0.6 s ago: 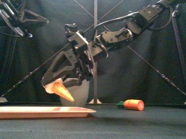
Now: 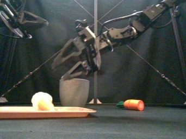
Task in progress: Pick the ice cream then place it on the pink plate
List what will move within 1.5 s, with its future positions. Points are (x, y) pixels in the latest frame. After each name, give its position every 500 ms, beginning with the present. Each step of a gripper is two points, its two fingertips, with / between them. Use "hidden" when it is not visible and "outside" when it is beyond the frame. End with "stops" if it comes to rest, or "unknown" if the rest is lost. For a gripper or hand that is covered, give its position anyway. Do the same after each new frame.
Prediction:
right gripper: (53, 68)/(62, 79) (111, 22)/(109, 37) (147, 6)/(137, 23) (157, 8)/(144, 25)

